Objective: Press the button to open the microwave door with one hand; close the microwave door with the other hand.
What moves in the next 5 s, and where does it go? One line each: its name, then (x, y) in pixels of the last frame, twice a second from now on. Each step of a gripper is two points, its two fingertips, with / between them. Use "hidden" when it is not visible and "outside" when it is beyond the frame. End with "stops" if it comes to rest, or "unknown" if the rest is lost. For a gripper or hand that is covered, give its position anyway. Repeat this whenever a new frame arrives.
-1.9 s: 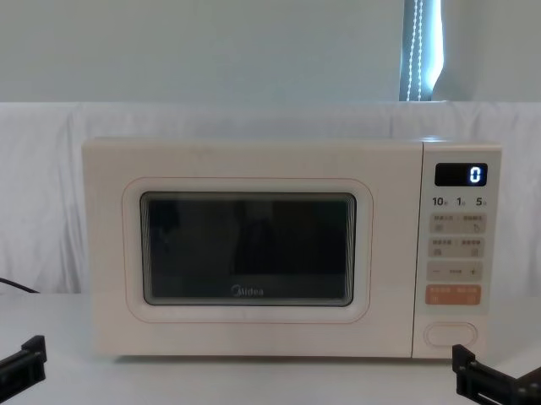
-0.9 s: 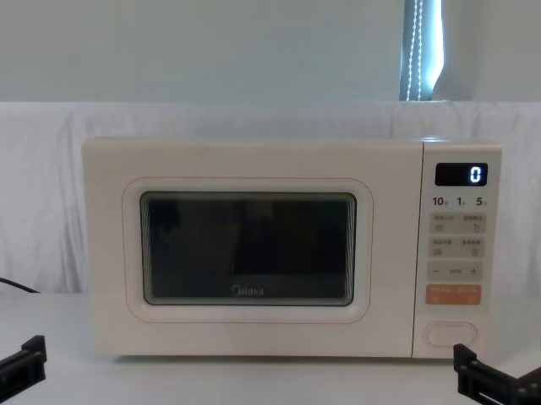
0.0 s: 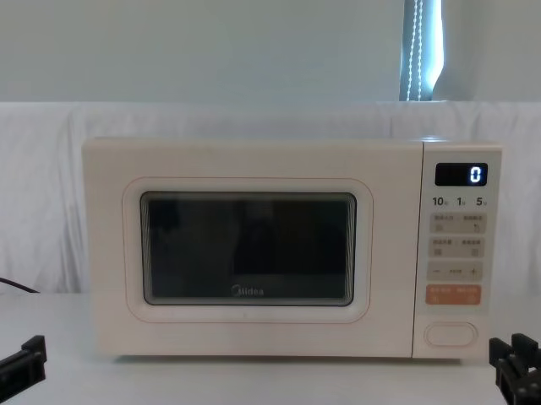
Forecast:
cream microwave door: (253, 248) (253, 248) (253, 248) (253, 248) (253, 248) (253, 248) (253, 248) (253, 248) (254, 248) (254, 248) (238, 262)
right gripper: (496, 346)/(519, 342) (502, 343)/(511, 342) (494, 347)/(502, 345) (478, 341)/(486, 339) (465, 335)/(471, 335) (459, 334)/(466, 333) (456, 333)/(463, 333) (455, 334)/(462, 333) (453, 331)/(459, 330) (450, 328)/(457, 328) (448, 327)/(455, 327)

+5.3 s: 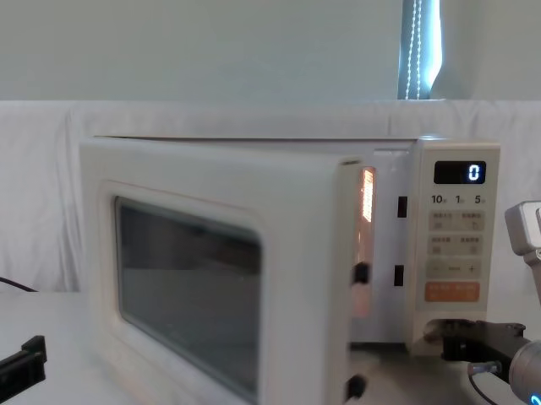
cream microwave door: (221, 275) (178, 279) (144, 280) stops
left gripper: (36, 343)/(0, 346) (36, 343)/(0, 346) (36, 343)/(0, 346) (36, 343)/(0, 346) (36, 343)/(0, 346) (31, 343)/(0, 346) (16, 343)/(0, 346) (8, 343)/(0, 346) outside outside (17, 183)/(8, 181)
right gripper: (447, 327)/(454, 327) (456, 326)/(463, 325) (467, 323)/(473, 322) (482, 341)/(490, 339) (488, 349)/(496, 347) stops

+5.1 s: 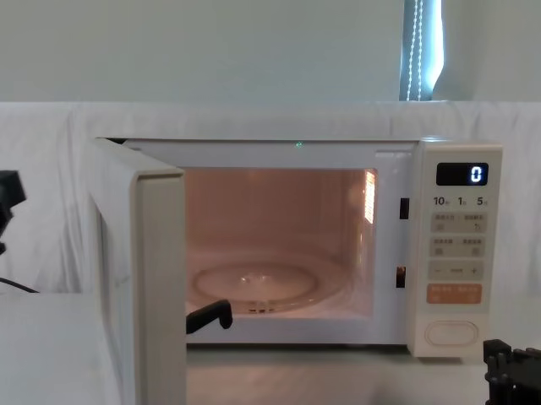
cream microwave door: (144, 280) (153, 280) (162, 280) (186, 278) (213, 275) (241, 272) (253, 268) (258, 264) (259, 259) (258, 255) (257, 252)
left gripper: (17, 183)/(8, 181) (64, 178)/(55, 176) (111, 173)/(102, 171) (150, 175)/(141, 172) (186, 178)/(178, 176) (223, 181)/(215, 179) (244, 175)/(235, 174) (263, 171)/(255, 170) (277, 173)/(269, 172) (283, 171)/(276, 170) (285, 171)/(278, 170)

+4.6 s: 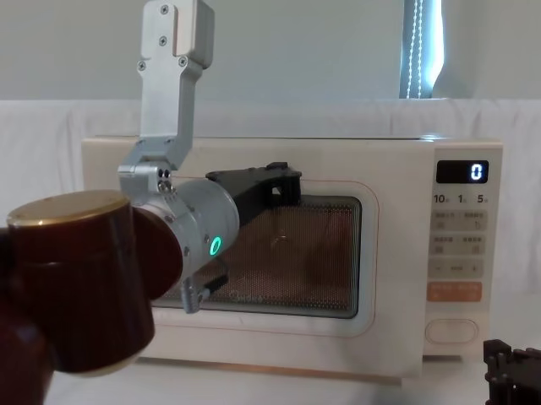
left gripper: (284, 170)/(276, 170) (285, 171)/(278, 170) (282, 166)/(275, 165) (281, 165)/(273, 164) (283, 166)/(275, 165) (286, 169)/(279, 168) (288, 169)/(281, 168) (290, 163)/(282, 162) (250, 185)/(241, 185) (182, 229)/(173, 228) (114, 272)/(105, 272)

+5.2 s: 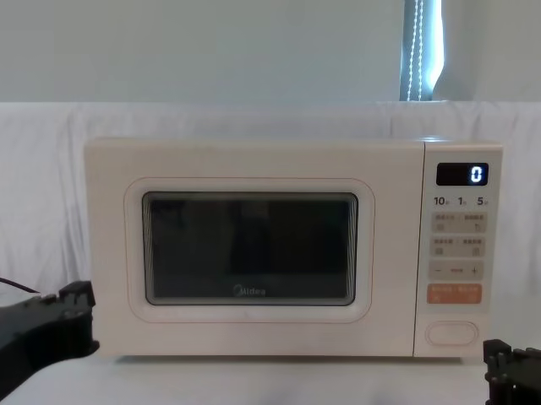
left gripper: (86, 289)/(78, 289) (87, 291)/(78, 291) (87, 293)/(78, 293) (87, 294)/(79, 294) (88, 293)/(78, 294) (91, 293)/(74, 294) (113, 289)/(60, 293) (129, 289)/(45, 294) (134, 289)/(39, 294) stops
right gripper: (489, 348)/(497, 346) (482, 348)/(501, 345) (475, 348)/(505, 343) (464, 350)/(513, 341) (451, 352)/(526, 339) stops

